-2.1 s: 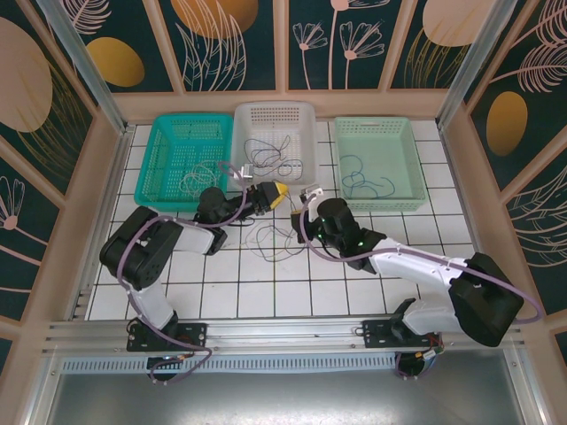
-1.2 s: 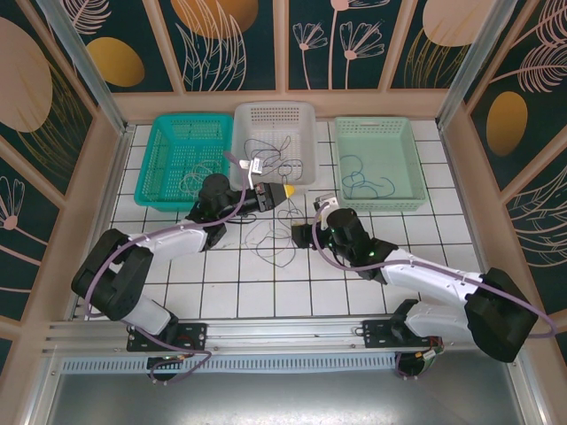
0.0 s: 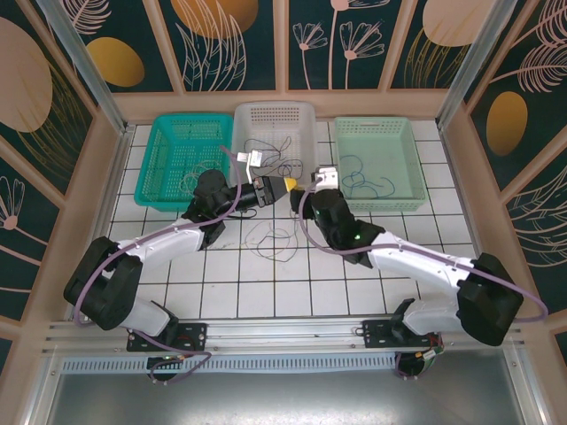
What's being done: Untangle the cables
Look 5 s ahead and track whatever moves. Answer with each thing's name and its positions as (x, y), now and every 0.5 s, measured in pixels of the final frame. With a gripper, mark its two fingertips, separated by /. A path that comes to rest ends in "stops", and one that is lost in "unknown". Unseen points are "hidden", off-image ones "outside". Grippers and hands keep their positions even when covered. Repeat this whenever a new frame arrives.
black cable: (283, 227) (281, 223) (279, 219) (277, 216) (278, 214) (282, 214) (284, 214) (284, 219) (284, 223) stops
robot's left gripper: (295, 182)/(295, 182) (294, 180)/(294, 180) (288, 180)/(288, 180) (285, 167)/(285, 167) (285, 165)/(285, 165) (286, 166)/(286, 166) (285, 169)/(285, 169) (271, 175)/(281, 176) (262, 181)/(276, 184) (257, 201)/(273, 200) (244, 205)/(259, 200)
robot's right gripper: (298, 188)/(320, 185) (325, 186)/(349, 188) (342, 190)/(368, 196) (337, 213)/(361, 218) (302, 212)/(333, 209) (289, 191)/(320, 188) (302, 165)/(314, 164) (309, 162)/(313, 160) (307, 173)/(323, 169) (295, 206)/(314, 201) (290, 211)/(305, 199)

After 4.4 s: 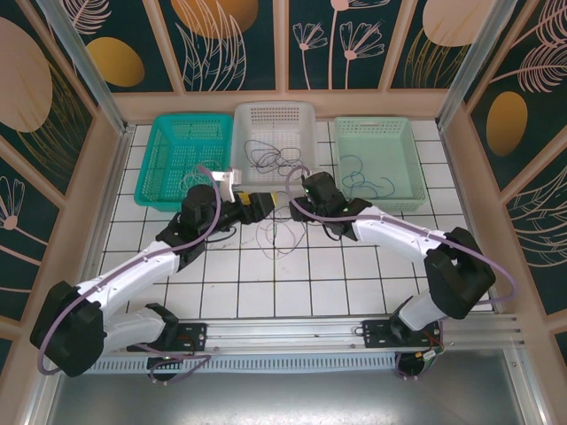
black cable: (284, 227) (285, 227) (286, 227) (291, 225) (293, 197) (294, 165) (295, 136) (287, 103) (279, 100) (273, 134) (270, 149)
white cable: (274, 236) (274, 236) (274, 236) (274, 236) (271, 231) stops
robot's left gripper: (259, 195)/(275, 196) (243, 205)/(258, 200) (244, 204)/(259, 199) (245, 204)/(260, 199) (244, 204)/(259, 199) (244, 201)/(259, 198) (245, 197)/(259, 195) (243, 199)/(258, 196) (241, 201)/(257, 198) (241, 200)/(256, 197) (239, 205)/(256, 201)
robot's right gripper: (297, 205)/(316, 201) (291, 211)/(308, 200) (288, 212)/(300, 199) (288, 204)/(289, 203) (293, 193)/(294, 193) (314, 130)/(314, 130) (321, 71)/(321, 71) (307, 38)/(307, 38) (292, 41)/(292, 41) (282, 110)/(282, 110) (277, 124)/(296, 124)

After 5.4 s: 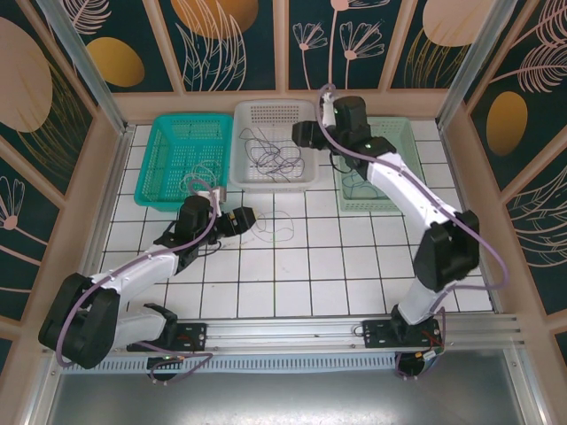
white cable: (270, 227) (270, 227) (270, 227) (271, 227) (281, 238) (285, 240) (285, 237) (286, 232) (287, 225) (285, 223) (285, 228)
robot's left gripper: (237, 218)/(254, 213) (237, 225)/(252, 221) (234, 219)/(250, 215) (233, 220)/(249, 215) (237, 219)/(253, 216) (262, 225)/(275, 225) (273, 217)/(283, 216) (274, 217)/(283, 214) (285, 211)/(288, 210) (285, 209)/(285, 209) (287, 219)/(287, 219)
robot's right gripper: (295, 130)/(315, 130) (284, 214)/(299, 209) (283, 230)/(295, 226) (290, 227)/(292, 226) (309, 241)/(310, 241) (308, 231)/(308, 231) (309, 224)/(309, 224) (312, 221)/(313, 221) (305, 221)/(306, 221) (307, 224)/(325, 222) (303, 221)/(324, 217)

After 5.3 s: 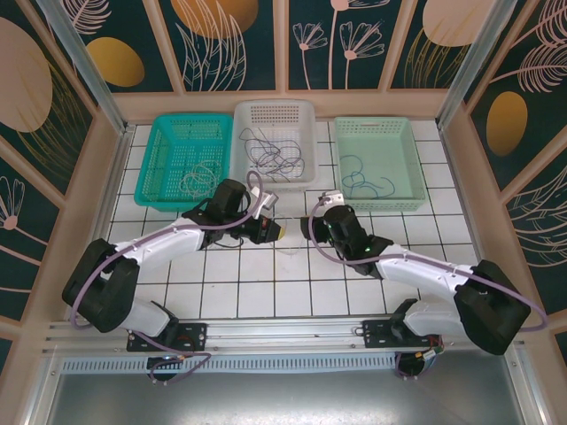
white cable: (287, 234) (283, 233) (282, 228) (283, 224) (296, 181) (298, 146) (297, 130) (297, 123) (288, 122) (283, 118) (279, 119)
robot's left gripper: (283, 233)/(283, 233) (284, 228)/(284, 228) (283, 224)/(283, 224) (285, 227)/(285, 227) (255, 187)/(279, 201) (253, 187)/(277, 201) (249, 169)/(271, 183) (256, 169)/(277, 184) (265, 150)/(285, 163) (262, 150)/(270, 153) (257, 147)/(264, 150)
robot's right gripper: (306, 217)/(327, 213) (295, 224)/(313, 217) (298, 223)/(316, 215) (297, 223)/(308, 218) (307, 184)/(308, 184) (300, 131)/(301, 131) (297, 127)/(298, 127) (302, 121)/(302, 121) (292, 123)/(293, 123) (287, 123)/(287, 123) (280, 125)/(281, 125)

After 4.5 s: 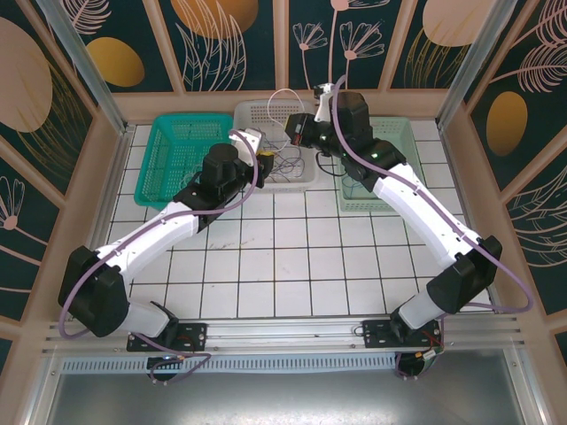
white cable: (283, 118) (279, 119) (286, 122) (302, 127) (310, 129) (312, 129) (311, 128) (308, 123) stops
robot's left gripper: (262, 150)/(270, 153) (257, 147)/(264, 150) (258, 149)/(264, 151) (260, 162)/(260, 162) (263, 172)/(265, 172) (261, 164)/(275, 171) (273, 165)/(286, 178) (272, 160)/(288, 173) (277, 146)/(286, 152) (278, 157)/(283, 160) (275, 171)/(278, 173)
robot's right gripper: (287, 123)/(287, 123) (280, 125)/(281, 125) (285, 125)/(285, 125) (309, 127)/(309, 127) (319, 129)/(320, 129) (319, 127)/(319, 127) (316, 126)/(316, 127) (311, 124)/(311, 124) (309, 124)/(309, 124) (309, 124)/(309, 124) (316, 120)/(316, 120)

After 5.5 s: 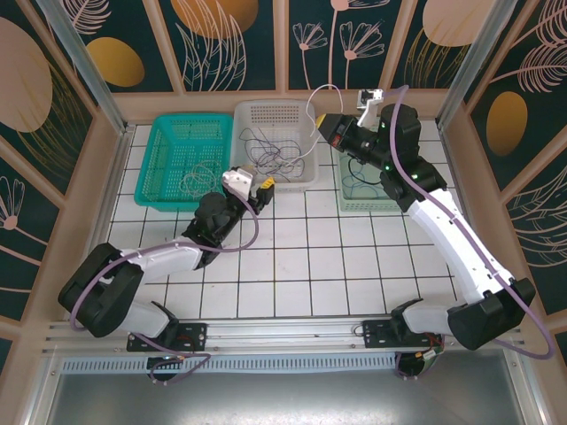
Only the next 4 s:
white cable: (315, 121) (315, 121) (316, 121) (316, 121) (306, 122) (276, 126) (238, 136) (199, 147) (185, 155)
robot's left gripper: (253, 168)/(271, 178) (259, 160)/(281, 174) (268, 146)/(291, 159) (290, 148)/(290, 148) (285, 172)/(286, 172) (254, 180)/(255, 180) (205, 176)/(205, 176) (189, 175)/(190, 175) (174, 172)/(204, 167)
robot's right gripper: (318, 121)/(318, 121) (318, 121)/(318, 121) (317, 119)/(317, 119) (317, 119)/(317, 119) (315, 116)/(315, 116) (262, 109)/(263, 109) (218, 127)/(220, 130) (200, 133)/(208, 143) (219, 117)/(235, 128)

